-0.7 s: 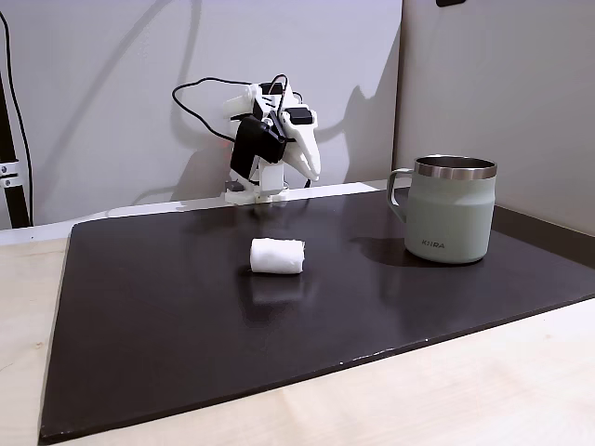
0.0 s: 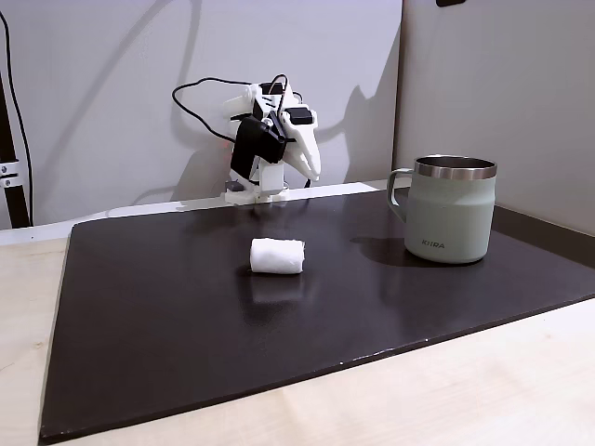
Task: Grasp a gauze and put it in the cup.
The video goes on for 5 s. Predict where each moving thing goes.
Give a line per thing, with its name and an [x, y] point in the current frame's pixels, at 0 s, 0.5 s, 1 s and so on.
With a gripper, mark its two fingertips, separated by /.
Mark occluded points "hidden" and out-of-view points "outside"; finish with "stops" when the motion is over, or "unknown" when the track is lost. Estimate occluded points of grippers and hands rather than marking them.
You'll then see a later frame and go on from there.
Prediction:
white gauze roll: [277, 256] [277, 256] [277, 256] [277, 256] [277, 256] [277, 256] [278, 255] [282, 254] [291, 185] [329, 120] [390, 76]
white robot gripper: [317, 178]/[312, 178] [307, 165]/[303, 165] [297, 152]/[294, 151] [282, 150]/[280, 148] [261, 198]/[267, 192] [258, 244]/[270, 230] [260, 263]/[269, 248] [272, 269]/[276, 257] [282, 202]/[285, 192] [325, 135]/[323, 129] [394, 88]/[383, 85]

